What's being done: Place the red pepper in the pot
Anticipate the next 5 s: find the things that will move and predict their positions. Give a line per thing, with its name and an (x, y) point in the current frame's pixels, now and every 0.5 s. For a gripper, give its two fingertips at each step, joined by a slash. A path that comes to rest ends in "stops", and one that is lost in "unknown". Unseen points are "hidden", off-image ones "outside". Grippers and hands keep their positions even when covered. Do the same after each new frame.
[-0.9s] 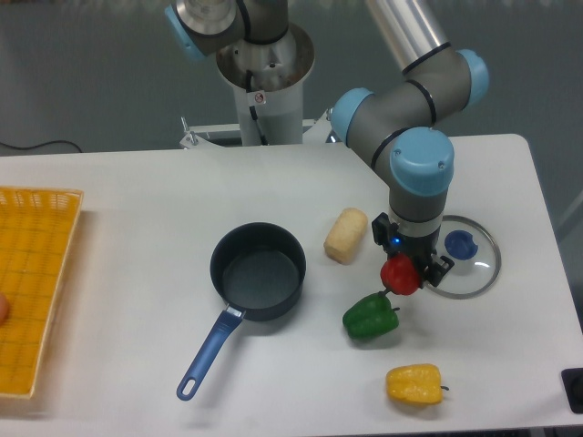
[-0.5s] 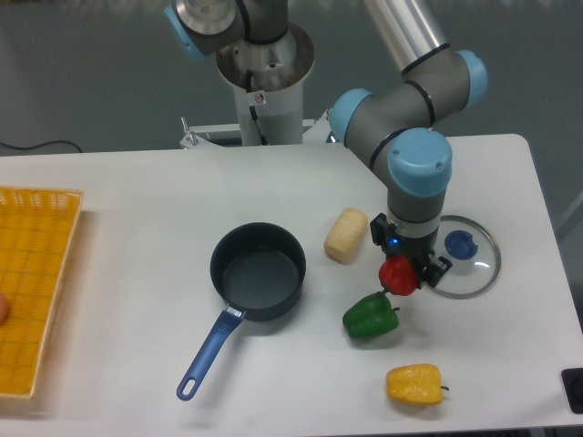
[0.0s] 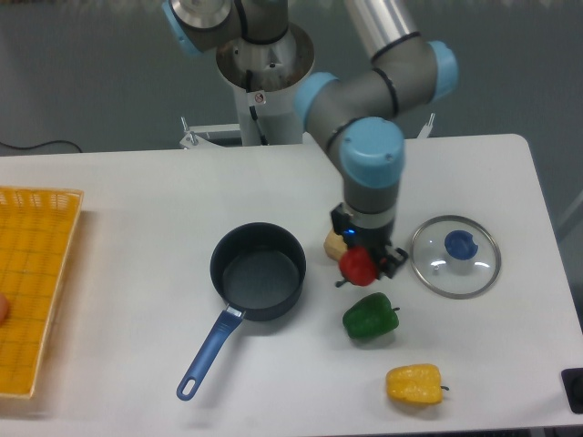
red pepper: (358, 266) (303, 264) (275, 265) (266, 268) (261, 274) (258, 275) (255, 278) (257, 286) stops
gripper: (383, 273)/(362, 255) (324, 270)/(304, 253) (297, 268)/(279, 250) (285, 271)/(268, 254) (281, 275)/(263, 258) (277, 277)/(259, 259) (277, 280)/(254, 257) (278, 282)/(251, 255) (278, 281)/(251, 254) (287, 274)/(258, 247) (308, 274)/(272, 245)

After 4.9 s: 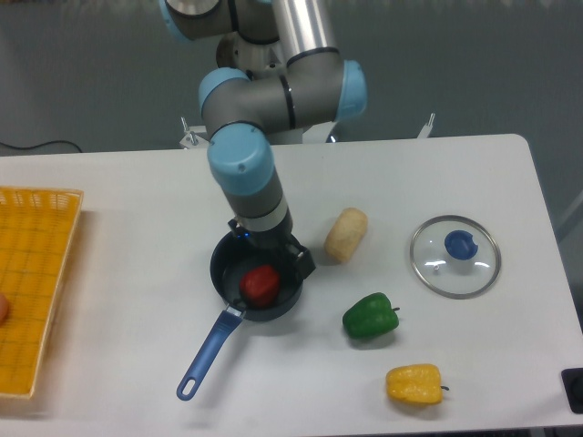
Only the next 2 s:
gripper: (299, 274)/(266, 246) (346, 266)/(309, 235) (394, 264)/(354, 232) (412, 273)/(382, 233) (420, 281)/(394, 240)

